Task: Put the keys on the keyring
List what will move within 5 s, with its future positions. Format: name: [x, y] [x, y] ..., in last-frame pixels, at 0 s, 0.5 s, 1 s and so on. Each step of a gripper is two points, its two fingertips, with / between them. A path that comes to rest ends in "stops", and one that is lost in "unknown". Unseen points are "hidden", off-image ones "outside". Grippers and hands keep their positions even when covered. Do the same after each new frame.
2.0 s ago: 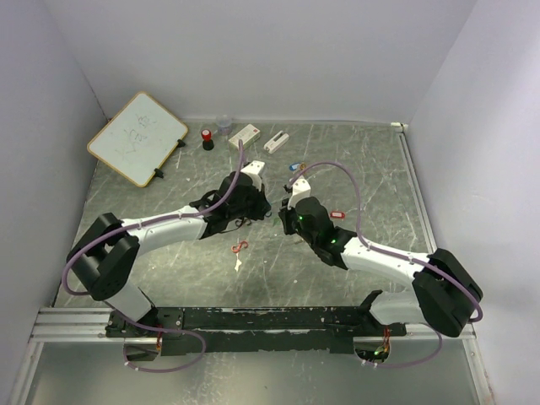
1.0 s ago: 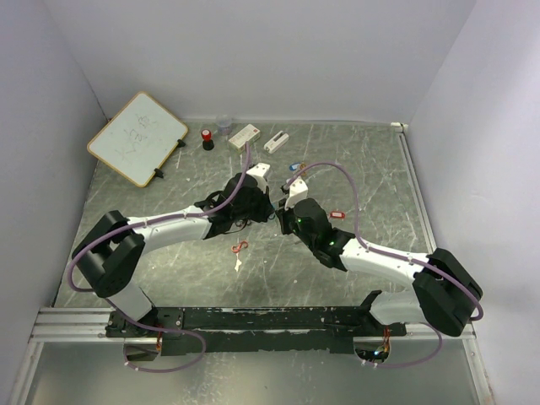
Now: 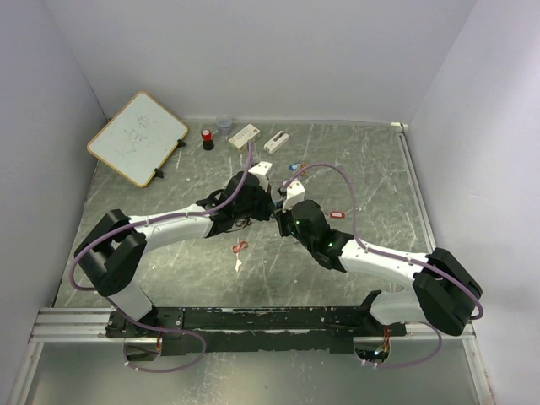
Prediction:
key with green tag: [276, 218] [277, 218] [278, 218] [280, 220] hidden hidden [321, 176] [325, 176] hidden [326, 176] [326, 176]
teal S-shaped clip: [273, 216] [274, 216] [276, 216] [277, 221] hidden hidden hidden hidden hidden [326, 170] [326, 170]
robot's left gripper: [276, 209]/[276, 209] [276, 208]/[276, 208] [272, 205]/[279, 207] [259, 201]/[275, 204] [225, 202]/[251, 202] [220, 207]/[246, 206] [220, 208]/[246, 207] [220, 210]/[247, 210] [221, 210]/[247, 209] stops
robot's right gripper: [274, 213]/[274, 213] [274, 214]/[275, 213] [276, 214]/[276, 214] [278, 214]/[278, 213] [291, 190]/[292, 190] [321, 172]/[321, 172] [328, 166]/[329, 166] [322, 161]/[341, 164] [304, 180]/[323, 181] [297, 218]/[311, 217] [297, 224]/[310, 224]

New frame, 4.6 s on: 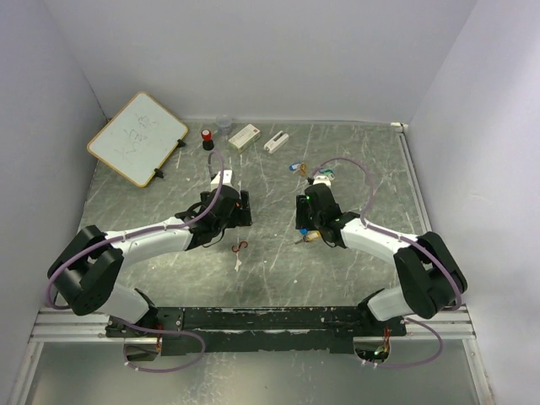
robot's left gripper: [224, 213]/[249, 213] [225, 213]/[250, 213] [225, 213]/[250, 212] [225, 213]/[250, 212] [225, 213]/[250, 212] [225, 213]/[250, 213] [226, 228]/[249, 229] [233, 234]/[254, 241] [238, 240]/[257, 250] [238, 242]/[255, 252] [239, 244]/[251, 251]
robot's right gripper: [297, 219]/[310, 219] [297, 229]/[309, 228] [301, 234]/[309, 234] [305, 235]/[308, 234] [308, 232]/[308, 232] [310, 227]/[311, 227] [311, 220]/[312, 220] stops

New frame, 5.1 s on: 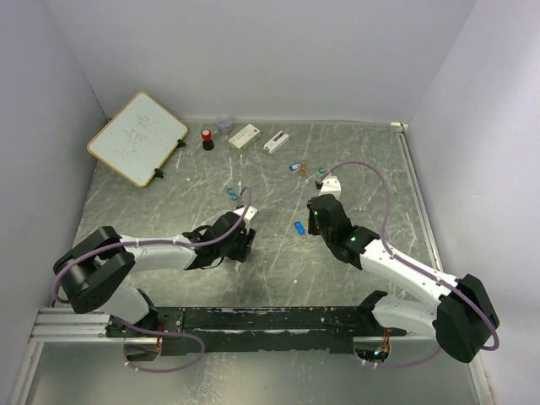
key with yellow tag: hidden hidden hidden [301, 227] [292, 226] [283, 228] stops
red S-shaped clip: hidden hidden [252, 245] hidden [275, 224] stops
robot's left gripper: [239, 245]/[251, 251] [242, 245]/[250, 249] [249, 247]/[249, 247] [252, 240]/[252, 240] [271, 226]/[271, 226] [274, 224]/[274, 224] stops
robot's right gripper: [311, 216]/[311, 216] [311, 216]/[311, 216] [311, 216]/[312, 216] [304, 217]/[305, 217] [293, 218]/[294, 218] [282, 223]/[283, 223] [279, 226]/[279, 226] [278, 224]/[279, 224] [280, 223]/[281, 222] stops

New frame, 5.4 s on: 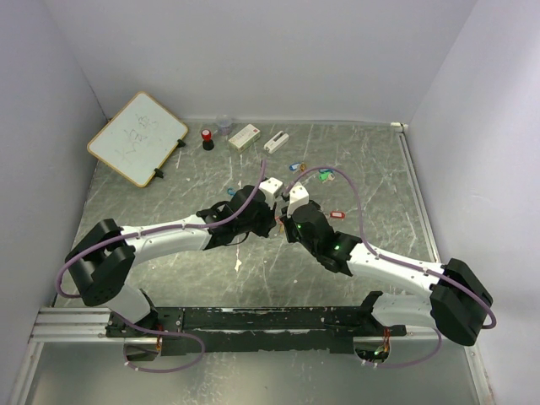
key with yellow tag: [281, 229] [282, 227] [283, 226] hidden hidden hidden hidden [294, 175] [292, 188] stops
red S-shaped clip: [278, 221] [279, 224] [279, 227] hidden hidden hidden hidden hidden [297, 184] stops
robot's left gripper: [274, 222]/[275, 223] [263, 219]/[278, 227] [246, 213]/[268, 221] [234, 210]/[260, 215] [223, 208]/[250, 212] [221, 209]/[248, 212] stops
robot's right gripper: [283, 220]/[284, 220] [285, 218]/[286, 218] [287, 219]/[287, 218] [288, 219]/[289, 219] [293, 204]/[294, 204] [316, 183]/[316, 182] [312, 170]/[313, 170] [299, 168]/[300, 168] [296, 181]/[303, 182] [307, 189]/[321, 191] [319, 203]/[330, 205]

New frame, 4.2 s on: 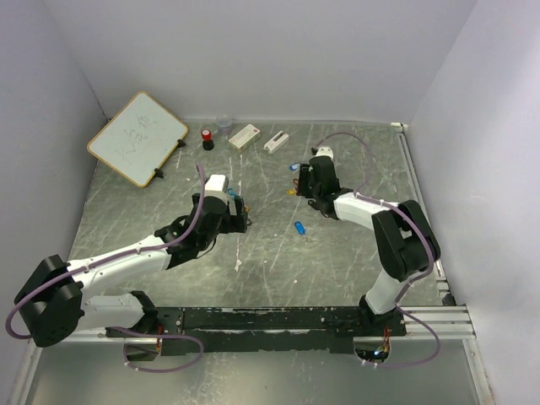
robot's left gripper: [219, 210]/[246, 212] [220, 211]/[246, 213] [220, 213]/[246, 215] [220, 214]/[246, 216] [220, 215]/[246, 216] [220, 216]/[247, 218] [220, 216]/[247, 218] [220, 216]/[247, 218] [220, 217]/[246, 219] [221, 216]/[247, 218] [230, 214]/[254, 216]
robot's right gripper: [299, 185]/[309, 185] [313, 199]/[326, 200] [321, 205]/[330, 207] [319, 207]/[326, 208] [319, 208]/[324, 209] [321, 207]/[322, 207] [321, 207]/[323, 207] [324, 203]/[324, 204] [315, 194]/[316, 194] stops

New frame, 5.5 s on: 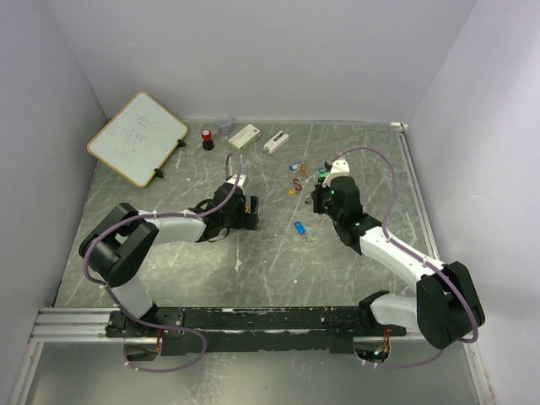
key with black tag: [310, 200] [310, 200] [310, 200] [310, 200] [310, 200] [310, 200] [310, 200] [310, 200] [305, 202] [287, 208] [279, 210]
robot's left gripper: [234, 216]/[258, 220] [239, 217]/[261, 221] [240, 222]/[262, 226] [244, 229]/[266, 234] [236, 228]/[258, 232] [239, 225]/[260, 229] [240, 224]/[256, 226] [247, 225]/[247, 225] [247, 227]/[247, 227] [265, 205]/[265, 205] [267, 206]/[267, 206]
robot's right gripper: [312, 193]/[313, 193] [312, 193]/[313, 193] [312, 193]/[313, 193] [312, 193]/[313, 193] [313, 193]/[313, 192] [313, 192]/[313, 192] [313, 192]/[313, 192] [313, 192]/[313, 192] [308, 193]/[309, 193] [287, 201]/[288, 200] [276, 208]/[276, 207]

